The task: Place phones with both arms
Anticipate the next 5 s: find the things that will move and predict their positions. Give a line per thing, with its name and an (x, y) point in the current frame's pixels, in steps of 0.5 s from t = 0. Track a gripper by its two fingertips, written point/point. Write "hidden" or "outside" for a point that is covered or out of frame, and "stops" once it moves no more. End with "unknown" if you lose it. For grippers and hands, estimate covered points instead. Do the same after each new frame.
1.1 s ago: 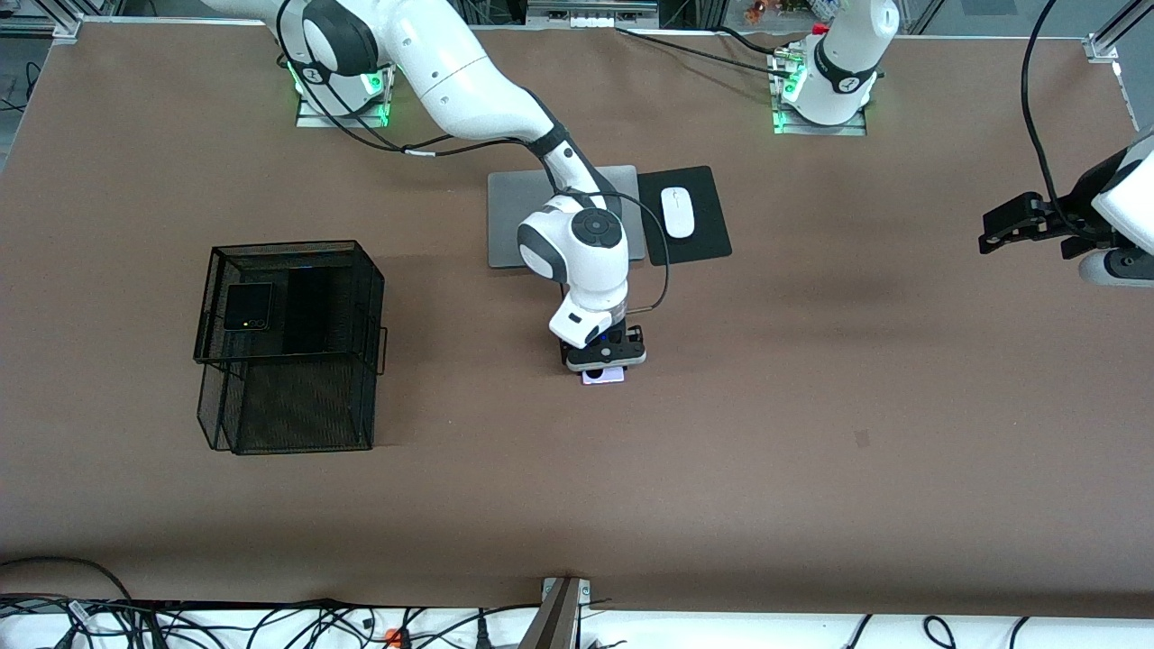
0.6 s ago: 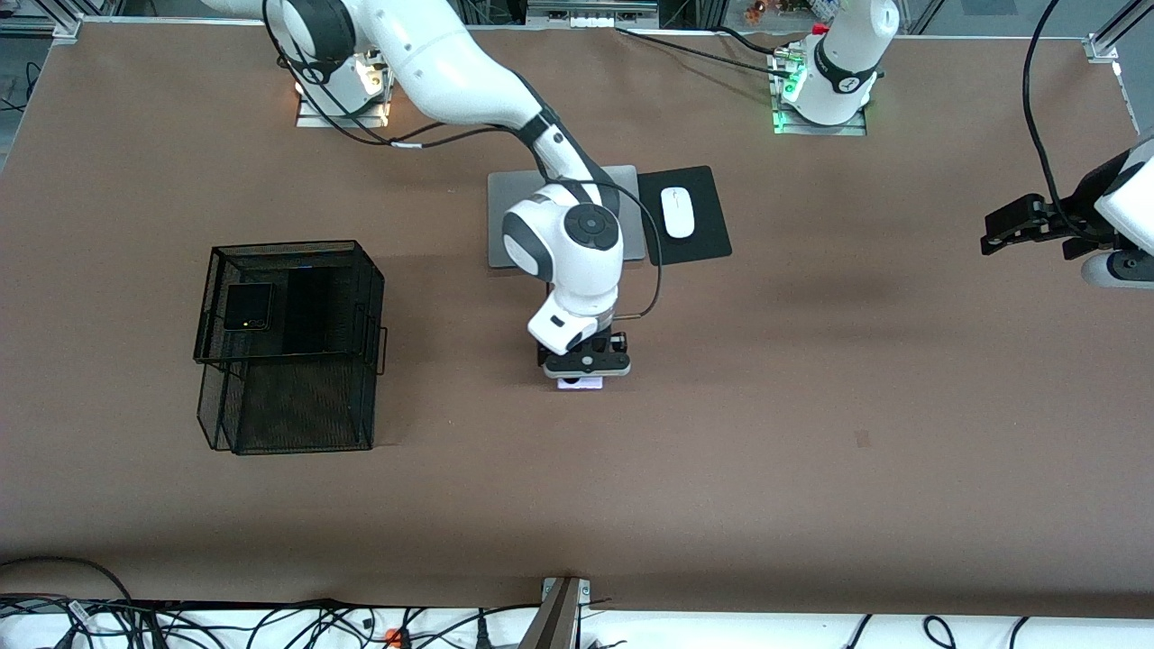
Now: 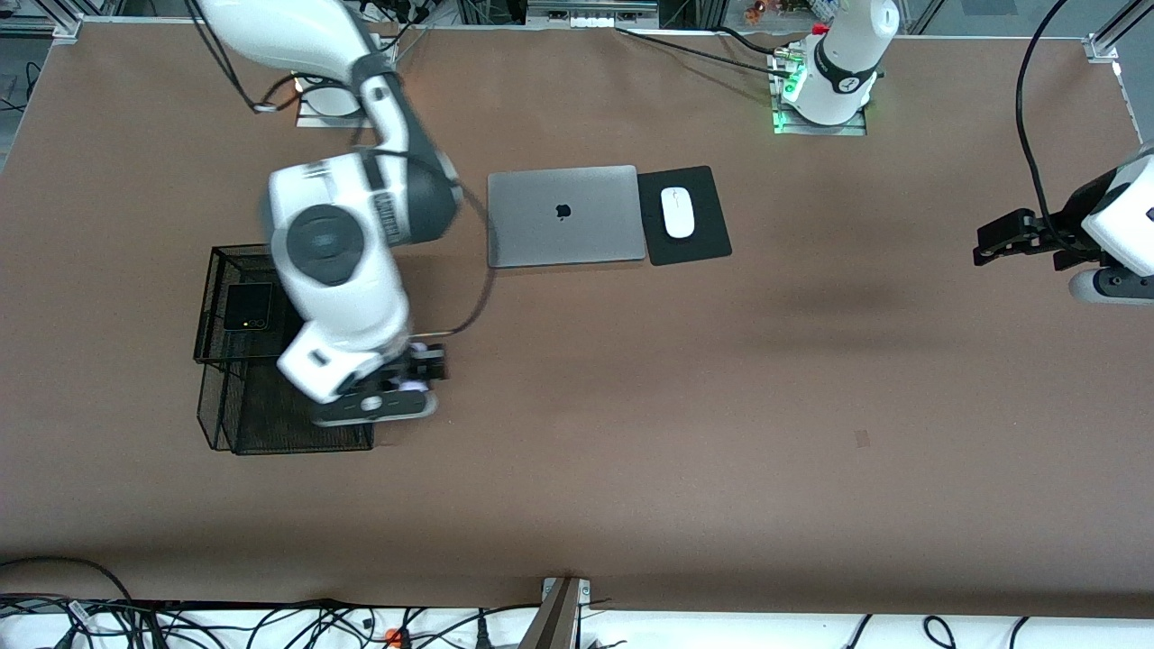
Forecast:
lilac folded flip phone: (409, 371) (258, 388) (280, 397) (286, 397) (290, 395) stops
robot's right gripper: (368, 389)/(424, 384) (232, 401)/(285, 394) (258, 412)/(304, 406) (265, 406)/(310, 402) (269, 404)/(313, 400) (262, 404)/(313, 400) (240, 385)/(293, 381) (159, 284)/(221, 282) (122, 228)/(192, 228) (111, 229)/(180, 229) (100, 227)/(170, 227)

